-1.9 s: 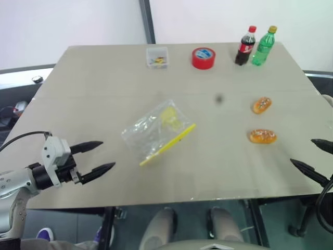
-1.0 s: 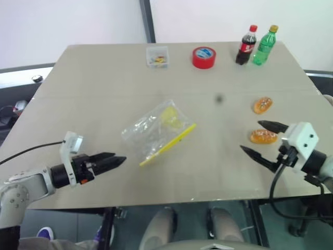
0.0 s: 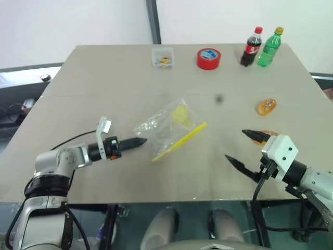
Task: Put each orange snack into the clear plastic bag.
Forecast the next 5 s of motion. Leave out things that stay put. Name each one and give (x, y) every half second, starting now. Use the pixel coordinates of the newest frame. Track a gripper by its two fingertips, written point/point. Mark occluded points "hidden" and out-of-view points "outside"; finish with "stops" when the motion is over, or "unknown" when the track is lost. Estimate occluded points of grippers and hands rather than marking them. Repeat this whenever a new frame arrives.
clear plastic bag with yellow zipper: (170, 129) (186, 126) (197, 122) (204, 111) (200, 99) (197, 95) (188, 93) (181, 95) stops
orange bread roll with white sprinkles: (266, 138) (267, 139) (267, 139) (267, 138) (267, 137) (263, 134) (261, 133) stops
orange bread roll with seed topping: (267, 107) (268, 108) (268, 108) (267, 107) (266, 106) (262, 104) (260, 101) stops
left gripper: (143, 139)/(147, 140) (166, 132)/(170, 133) (179, 127)/(181, 127) (185, 113)/(187, 114) (184, 103)/(185, 104) (168, 105)/(171, 106) (182, 102)/(187, 116) (188, 100)/(190, 116) (188, 100)/(189, 113) (188, 100)/(188, 110) (188, 100)/(187, 113)
right gripper: (241, 131)/(224, 155) (239, 128)/(221, 152) (238, 126)/(219, 149) (229, 124)/(215, 145) (217, 103)/(206, 122) (217, 91)/(211, 101) (210, 90)/(207, 94) (203, 92)/(201, 95) stops

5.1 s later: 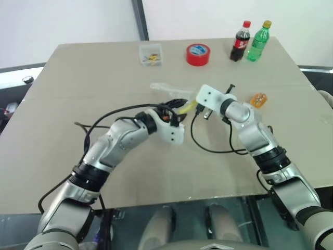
clear plastic bag with yellow zipper: (181, 96) (180, 95) (186, 99) (184, 108) (182, 107) (182, 111) (182, 111) (185, 110) (183, 105) (183, 106) (184, 108)
orange bread roll with white sprinkles: (260, 132) (260, 132) (260, 132) (260, 132) (260, 132) (260, 132) (258, 132) (260, 133) (262, 134) (250, 130) (230, 124)
left gripper: (188, 100)/(187, 114) (187, 105)/(187, 107) (181, 98)/(182, 101) (173, 111)/(174, 114) (170, 110)/(171, 112) (173, 116)/(174, 119) (172, 119)/(173, 122) (174, 117)/(175, 120) (173, 110)/(174, 113) (174, 110)/(175, 113) (176, 113)/(176, 116)
right gripper: (203, 94)/(201, 97) (203, 94)/(201, 97) (217, 102)/(215, 105) (210, 108)/(208, 110) (204, 113)/(202, 115) (198, 111)/(196, 114) (206, 106)/(201, 116) (200, 97)/(191, 120) (252, 120)/(244, 144) (253, 124)/(246, 144) (233, 119)/(226, 133)

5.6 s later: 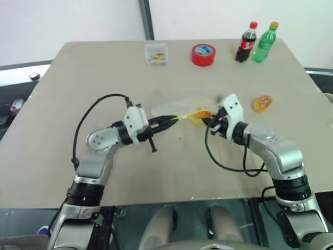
clear plastic bag with yellow zipper: (185, 110) (178, 111) (178, 108) (194, 99) (181, 111) (178, 109) (180, 103) (180, 103) (179, 105) (177, 110) (177, 115)
orange bread roll with white sprinkles: (205, 116) (194, 109) (193, 101) (216, 94) (192, 109) (187, 107) (186, 101) (186, 101) (186, 103) (181, 109) (179, 112)
orange bread roll with seed topping: (262, 103) (259, 102) (257, 101) (257, 101) (258, 101) (258, 102) (258, 101) (255, 102) (226, 114) (199, 115) (185, 116)
left gripper: (178, 116)/(178, 119) (176, 125)/(177, 128) (176, 125)/(177, 128) (185, 114)/(186, 117) (182, 120)/(183, 123) (178, 116)/(179, 118) (176, 109)/(177, 112) (176, 110)/(178, 112) (175, 112)/(177, 115) (177, 120)/(178, 123) (176, 128)/(177, 131)
right gripper: (209, 113)/(201, 119) (200, 108)/(193, 115) (201, 102)/(193, 109) (220, 96)/(213, 103) (201, 107)/(194, 118) (226, 101)/(213, 111) (266, 95)/(247, 98) (261, 101)/(249, 106) (235, 113)/(224, 118) (208, 113)/(197, 120) (195, 114)/(186, 122)

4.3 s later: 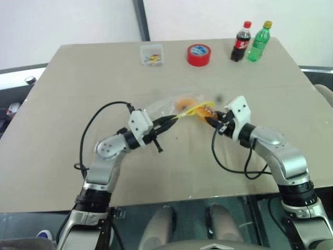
clear plastic bag with yellow zipper: (179, 107) (174, 115) (182, 116) (173, 119) (182, 113) (182, 110) (190, 99) (206, 98) (201, 113) (202, 112) (206, 111)
orange bread roll with white sprinkles: (186, 105) (174, 114) (186, 110) (186, 114) (191, 112) (192, 111) (198, 102) (212, 101) (208, 111) (209, 112) (213, 111)
orange bread roll with seed topping: (207, 114) (187, 117) (183, 115) (177, 119) (182, 118) (183, 117) (186, 107) (199, 104) (195, 114) (198, 114) (198, 112)
left gripper: (177, 116)/(178, 118) (176, 127)/(177, 130) (175, 130)/(176, 133) (175, 131)/(176, 133) (168, 116)/(170, 119) (166, 113)/(168, 116) (169, 91)/(171, 93) (180, 85)/(182, 88) (181, 113)/(182, 115) (181, 111)/(182, 114) (180, 109)/(181, 112)
right gripper: (215, 111)/(204, 118) (196, 115)/(187, 123) (193, 113)/(184, 120) (191, 117)/(184, 130) (217, 107)/(208, 124) (213, 101)/(208, 113) (221, 87)/(219, 91) (245, 86)/(243, 90) (206, 101)/(202, 117) (185, 108)/(184, 114) (195, 110)/(195, 114)

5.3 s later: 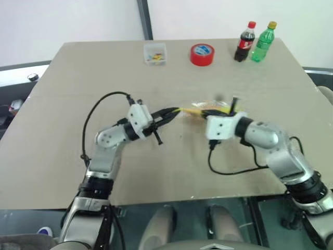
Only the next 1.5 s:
clear plastic bag with yellow zipper: (208, 110) (203, 106) (207, 94) (201, 124)
orange bread roll with white sprinkles: (215, 110) (212, 108) (222, 97) (217, 116)
orange bread roll with seed topping: (198, 111) (195, 110) (204, 100) (202, 116)
left gripper: (179, 108)/(181, 110) (178, 98)/(179, 101) (174, 80)/(178, 87) (149, 121)/(160, 141)
right gripper: (201, 111)/(201, 114) (234, 95)/(233, 99) (247, 76)/(242, 84) (264, 119)/(246, 140)

